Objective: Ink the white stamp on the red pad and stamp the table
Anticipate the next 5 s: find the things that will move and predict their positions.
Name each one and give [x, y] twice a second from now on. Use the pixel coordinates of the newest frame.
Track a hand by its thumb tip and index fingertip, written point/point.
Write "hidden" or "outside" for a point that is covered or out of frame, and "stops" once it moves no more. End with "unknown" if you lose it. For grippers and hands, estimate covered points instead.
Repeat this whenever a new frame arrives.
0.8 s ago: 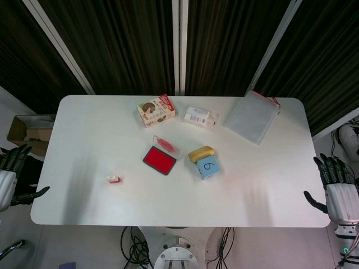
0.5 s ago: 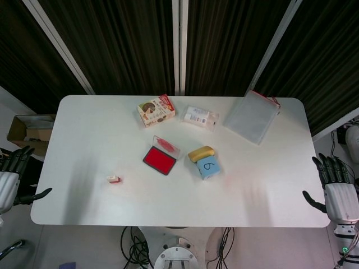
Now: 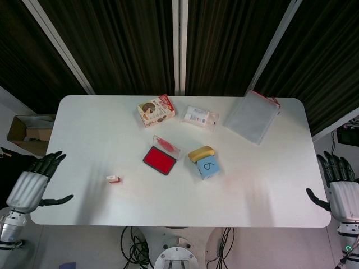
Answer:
white stamp with red base: [114, 179] [114, 179] [114, 179] [114, 179] [114, 179] [113, 178] [115, 176] [123, 166] [144, 157] [152, 158] [156, 159]
left robot hand: [73, 196]/[66, 155] [98, 196]/[98, 159] [103, 193]/[107, 169] [109, 186]/[112, 168] [111, 183]/[113, 171] [113, 182]/[113, 174] [114, 180]/[114, 174] [122, 169]/[121, 163] [142, 161]/[143, 155] [151, 161]/[152, 154] [155, 162]/[156, 156]
right robot hand: [307, 189]/[317, 155] [314, 190]/[326, 156] [312, 190]/[323, 156] [310, 190]/[320, 156] [311, 190]/[321, 156] [312, 189]/[322, 156] [311, 189]/[322, 155] [310, 188]/[321, 154] [316, 188]/[329, 154] [322, 189]/[337, 154] [322, 189]/[337, 155]

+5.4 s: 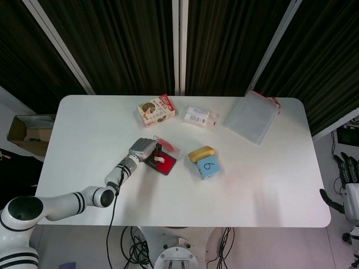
white stamp with red base: [159, 160] [159, 159] [135, 156] [109, 176] [113, 179] [114, 180] [114, 180] [115, 180] [115, 181] stops
left robot hand: [158, 163]/[159, 156] [159, 161]/[159, 155] [135, 159]/[135, 153] [108, 179]/[107, 173] [112, 182]/[111, 176] [113, 183]/[112, 177] [112, 182]/[113, 176] [111, 181]/[114, 174] [109, 181]/[115, 174] [108, 183]/[113, 178] [97, 172]/[103, 165]
right robot hand: [320, 189]/[334, 155] [321, 190]/[335, 156] [319, 189]/[332, 156] [311, 190]/[321, 157] stops

